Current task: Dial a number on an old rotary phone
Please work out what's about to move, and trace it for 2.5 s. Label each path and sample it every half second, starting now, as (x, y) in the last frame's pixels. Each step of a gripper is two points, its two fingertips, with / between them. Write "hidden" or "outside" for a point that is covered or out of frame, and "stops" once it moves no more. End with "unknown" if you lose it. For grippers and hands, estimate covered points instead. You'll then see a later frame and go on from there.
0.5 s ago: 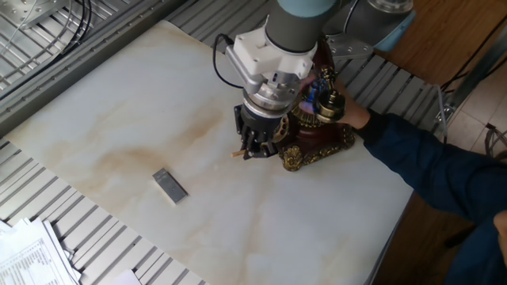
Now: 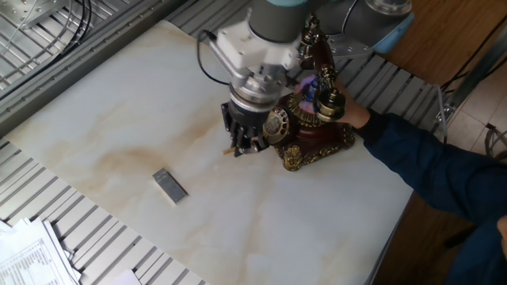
wooden stick: (241, 146) (228, 139) (238, 155) (248, 169) (253, 174) (253, 174)
gripper: (238, 153)/(238, 153) (224, 145)/(223, 145) (240, 155)/(207, 133) (226, 142)/(225, 142) (229, 120)/(228, 119) (235, 112)/(234, 112)

